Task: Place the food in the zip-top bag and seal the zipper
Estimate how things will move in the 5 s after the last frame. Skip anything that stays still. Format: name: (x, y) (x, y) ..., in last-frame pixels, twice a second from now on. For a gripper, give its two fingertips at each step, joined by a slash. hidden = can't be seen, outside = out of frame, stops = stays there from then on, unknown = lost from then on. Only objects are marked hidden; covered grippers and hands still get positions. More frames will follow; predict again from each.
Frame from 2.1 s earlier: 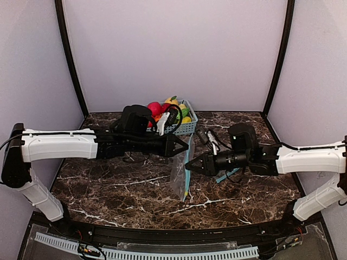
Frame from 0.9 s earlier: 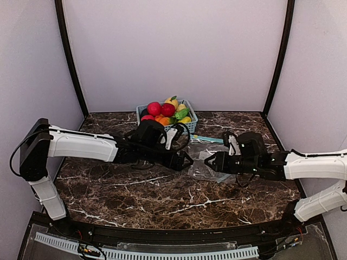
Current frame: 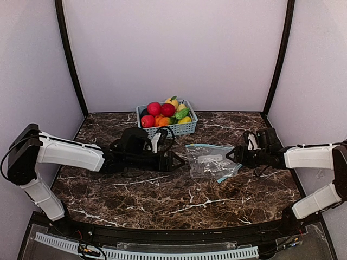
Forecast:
clear zip-top bag with blue zipper: (211, 161) (204, 158) (203, 160) (202, 163) (198, 163) (195, 161) (193, 157) (193, 156) (187, 145) (183, 157) (183, 162)
robot's left gripper: (171, 163)/(184, 163) (168, 160)/(182, 159) (170, 157)/(184, 154) (188, 152)/(203, 157) (187, 162)/(204, 170) (190, 160)/(208, 169) (189, 159)/(201, 165) (193, 159)/(194, 159) (178, 145)/(178, 145) (167, 155)/(167, 155) (165, 159)/(165, 159)
robot's right gripper: (227, 155)/(237, 159) (225, 150)/(225, 150) (216, 152)/(216, 152) (206, 150)/(206, 150) (205, 149)/(205, 149) (206, 151)/(206, 151) (206, 150)/(206, 150) (206, 142)/(213, 144) (227, 126)/(238, 126) (224, 151)/(226, 139) (214, 163)/(215, 152)

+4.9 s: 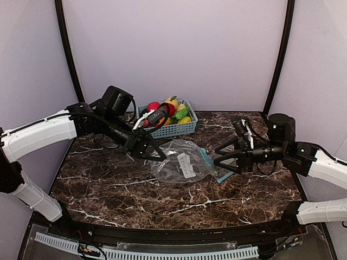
clear zip-top bag with blue zipper: (183, 161) (182, 162) (181, 162) (178, 162) (177, 161) (176, 159) (177, 156) (178, 161) stops
robot's right gripper: (215, 163)/(215, 152) (214, 163)/(213, 151) (212, 163)/(211, 151) (208, 164)/(207, 155) (204, 163)/(203, 158) (201, 163)/(201, 163) (203, 160)/(203, 159) (208, 156)/(210, 145) (208, 159)/(209, 148) (207, 162)/(209, 148) (205, 162)/(207, 147)

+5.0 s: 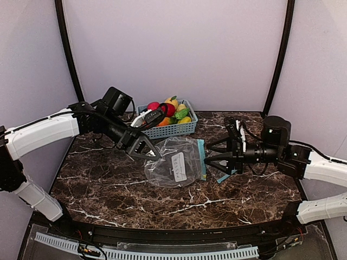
clear zip-top bag with blue zipper: (177, 162) (176, 163) (175, 163) (175, 163) (172, 165) (172, 162) (174, 161) (182, 154) (187, 150) (191, 145) (192, 145)
robot's left gripper: (160, 159)/(160, 159) (158, 160)/(158, 160) (158, 161)/(158, 160) (158, 161)/(158, 161) (157, 162)/(157, 162) (158, 159)/(157, 159) (158, 159)/(158, 159) (147, 139)/(157, 145) (167, 140)/(181, 147) (184, 152)/(198, 159) (186, 152)/(194, 156)
robot's right gripper: (205, 162)/(207, 147) (206, 161)/(207, 146) (206, 161)/(207, 146) (204, 161)/(205, 147) (201, 159)/(201, 148) (200, 162)/(200, 152) (198, 160)/(198, 159) (204, 150)/(204, 149) (203, 147)/(203, 147) (198, 140)/(199, 140) (198, 140)/(198, 140)

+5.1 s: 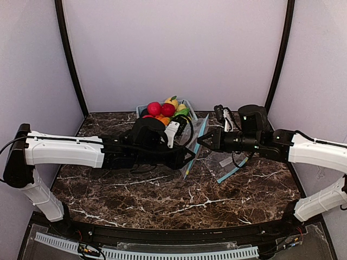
clear zip-top bag with blue zipper: (192, 145) (195, 144) (197, 144) (201, 144) (200, 144) (194, 146) (189, 149) (190, 151) (192, 152) (193, 154) (196, 154)
robot's left gripper: (187, 152)/(194, 155) (190, 154)/(194, 156) (192, 152)/(195, 153) (192, 153)/(192, 153) (192, 153)/(192, 153) (192, 154)/(193, 154) (191, 155)/(192, 155) (174, 158)/(175, 158) (181, 150)/(195, 151) (184, 150)/(191, 151) (178, 151)/(179, 151)
robot's right gripper: (198, 140)/(198, 140) (198, 140)/(198, 140) (198, 141)/(198, 141) (198, 142)/(204, 144) (196, 149)/(205, 150) (194, 148)/(202, 148) (200, 149)/(201, 149) (203, 150)/(203, 150) (198, 154)/(198, 154) (197, 155)/(197, 155) (209, 151)/(210, 151)

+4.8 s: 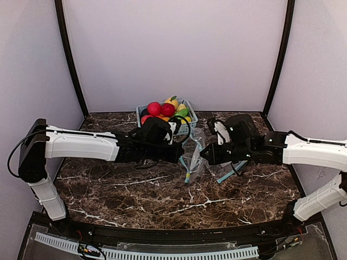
clear zip-top bag with blue zipper: (193, 155) (198, 155) (201, 159) (202, 158) (204, 154) (204, 153) (203, 154) (205, 153) stops
robot's left gripper: (182, 151)/(183, 151) (182, 153)/(182, 153) (186, 161)/(191, 162) (172, 147)/(185, 150) (136, 112)/(150, 111) (135, 114)/(148, 115) (136, 114)/(151, 116) (146, 117)/(162, 118) (136, 115)/(151, 115) (139, 116)/(153, 115) (134, 112)/(144, 109)
robot's right gripper: (201, 153)/(202, 153) (213, 151)/(213, 151) (213, 155)/(213, 155) (210, 156)/(210, 156) (209, 153)/(209, 153) (207, 153)/(208, 153) (205, 154)/(205, 154) (206, 154)/(206, 154) (208, 152)/(208, 152) stops

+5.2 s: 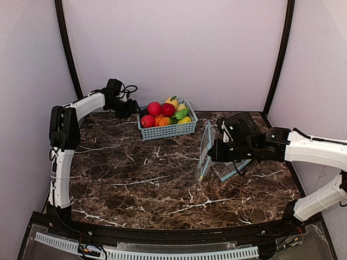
light blue basket of toy fruit: (167, 120) (167, 120) (169, 120) (170, 120) (170, 120) (170, 120) (170, 120) (169, 120) (167, 121) (150, 130) (133, 142)
robot's left gripper: (132, 116)/(142, 112) (138, 118)/(143, 115) (140, 115)/(140, 115) (141, 115)/(144, 112) (141, 114)/(144, 110) (133, 109)/(137, 103) (136, 119)/(140, 113) (142, 118)/(145, 115) (142, 118)/(144, 116) (119, 127)/(121, 125) (102, 149)/(103, 147)

